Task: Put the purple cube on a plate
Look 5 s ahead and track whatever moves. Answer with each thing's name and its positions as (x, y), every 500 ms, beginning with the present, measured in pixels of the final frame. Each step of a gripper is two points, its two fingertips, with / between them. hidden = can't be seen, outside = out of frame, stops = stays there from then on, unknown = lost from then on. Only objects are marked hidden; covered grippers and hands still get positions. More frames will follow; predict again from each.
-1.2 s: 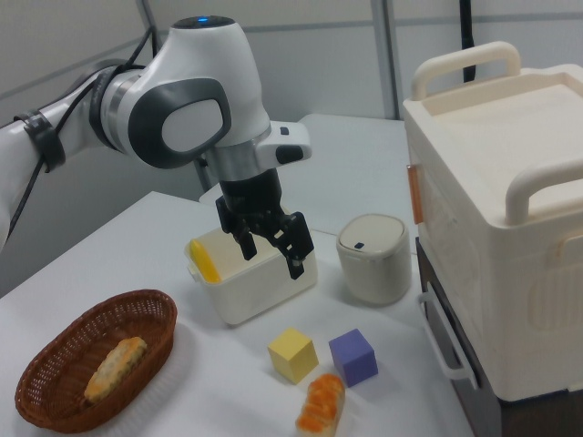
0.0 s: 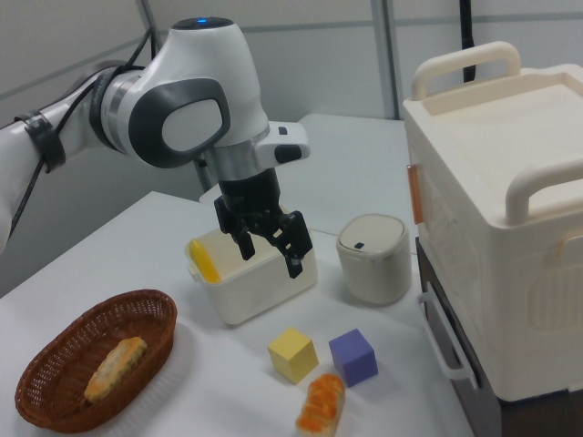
purple cube: (353, 358) (353, 358) (353, 358) (353, 358) (353, 358) (353, 358) (354, 359) (355, 360) (358, 366) (366, 378) hidden
gripper: (296, 274)/(253, 258) (293, 272)/(250, 257) (292, 273)/(249, 261) (290, 272)/(247, 262) (307, 279)/(269, 263) (361, 325)/(332, 300) (375, 352)/(348, 326) (368, 364)/(341, 338) (363, 360)/(345, 345) (375, 380)/(349, 365) (397, 387)/(368, 370)

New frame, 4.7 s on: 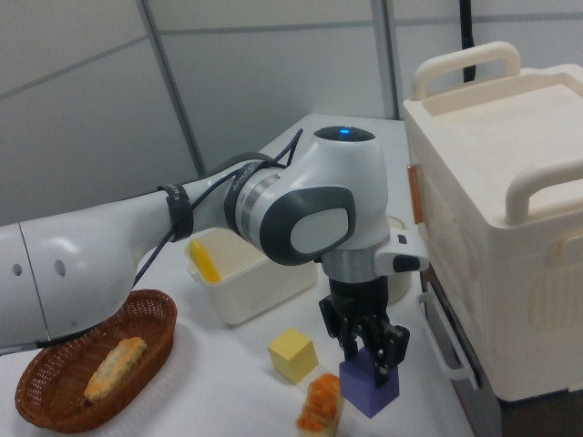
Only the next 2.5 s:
gripper: (382, 382)/(355, 366) (404, 409)/(370, 391) outside outside outside (389, 377)/(333, 352)

